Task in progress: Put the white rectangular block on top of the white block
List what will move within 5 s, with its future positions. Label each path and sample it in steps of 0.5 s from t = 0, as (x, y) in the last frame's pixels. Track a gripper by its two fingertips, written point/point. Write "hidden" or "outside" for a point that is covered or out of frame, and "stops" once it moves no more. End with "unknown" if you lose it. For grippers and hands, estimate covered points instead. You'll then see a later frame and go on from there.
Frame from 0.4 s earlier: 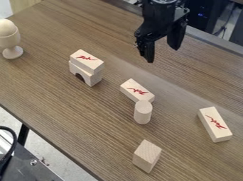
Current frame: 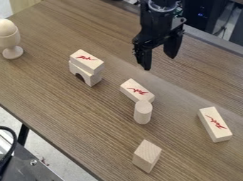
white rectangular block with red writing: (137, 93) (137, 93) (137, 93) (137, 93) (137, 86) (136, 77) (136, 44) (114, 44) (104, 46) (98, 48) (95, 48)
black robot gripper: (147, 69)/(172, 57) (141, 80)/(166, 69) (136, 91)/(161, 80) (131, 102)/(155, 91) (131, 96)/(152, 85) (132, 85)/(149, 74) (128, 53)/(145, 40) (106, 55)/(122, 41) (98, 57)/(112, 43) (93, 58)/(106, 45) (90, 58)/(104, 45)

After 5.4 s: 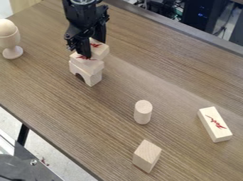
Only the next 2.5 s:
white rectangular block with red writing: (92, 48) (92, 49) (91, 53) (89, 57) (89, 54) (90, 51)
black robot gripper: (87, 57)/(101, 44) (87, 59)/(101, 46) (86, 63)/(99, 50) (84, 67)/(97, 54) (84, 64)/(98, 51) (85, 61)/(99, 47)

